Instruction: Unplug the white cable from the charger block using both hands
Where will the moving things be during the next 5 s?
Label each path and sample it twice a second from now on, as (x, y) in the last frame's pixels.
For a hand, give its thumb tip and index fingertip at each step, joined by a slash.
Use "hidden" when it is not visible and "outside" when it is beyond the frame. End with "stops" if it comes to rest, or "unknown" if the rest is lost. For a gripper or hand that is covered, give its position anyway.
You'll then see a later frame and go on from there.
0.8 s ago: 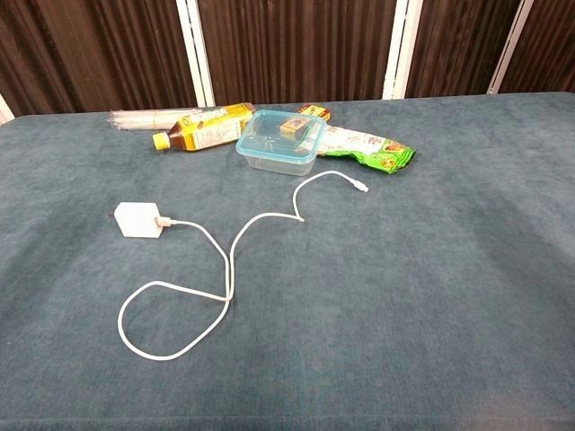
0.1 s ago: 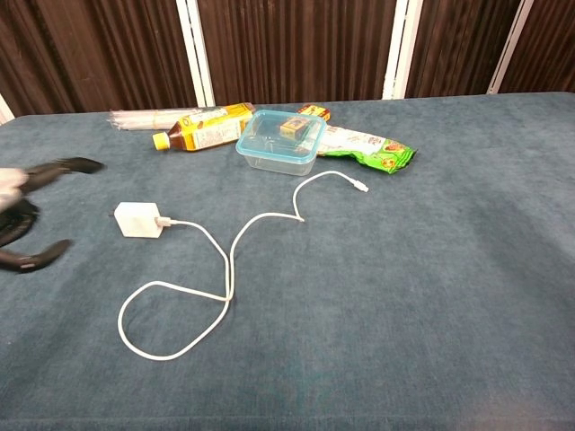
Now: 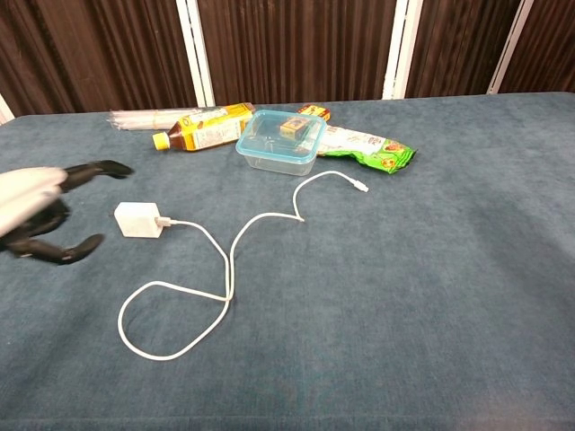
white charger block: (138, 220) (138, 220) (138, 220) (144, 222) (150, 224) (152, 224) (162, 217) (176, 212) stops
white USB cable: (226, 267) (226, 267) (226, 267) (228, 268) (232, 269) (240, 271) (243, 269) (249, 267) (252, 267) stops
left hand: (103, 236)/(133, 171) (142, 228)/(166, 187) (125, 233)/(145, 205) (140, 232)/(154, 208) (154, 232)/(164, 210) (156, 233)/(169, 207) (167, 223)/(179, 197) (182, 218)/(193, 192) (187, 217)/(198, 190) stops
right hand: outside outside outside outside outside (474, 209)/(441, 102) (309, 189)/(302, 139) (235, 201)/(240, 174) (221, 210)/(227, 189) (217, 216)/(223, 198) (207, 207)/(215, 192)

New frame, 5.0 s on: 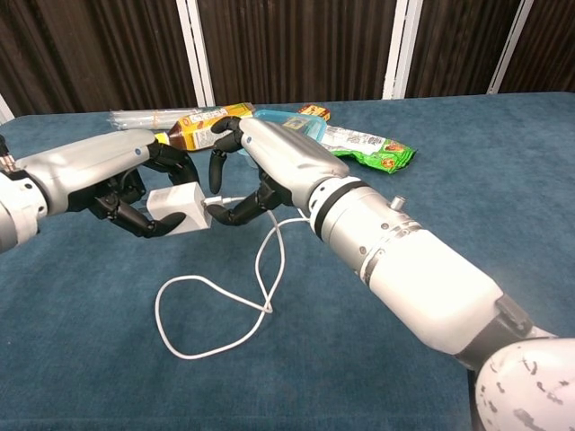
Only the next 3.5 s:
white charger block: (179, 209) (176, 205) (172, 200) (159, 196) (137, 212) (140, 236) (151, 239) (155, 242)
white USB cable: (253, 265) (253, 263) (254, 263) (260, 262) (291, 256) (323, 252) stops
left hand: (185, 215)/(197, 187) (183, 212)/(195, 183) (180, 207)/(192, 178) (166, 202)/(178, 174) (143, 219)/(154, 194) (143, 242)/(155, 220) (120, 208)/(146, 183) outside
right hand: (207, 207)/(215, 192) (202, 204)/(211, 190) (200, 201)/(211, 189) (226, 196)/(238, 187) (304, 204)/(311, 193) (354, 227)/(350, 202) (385, 201)/(368, 131) outside

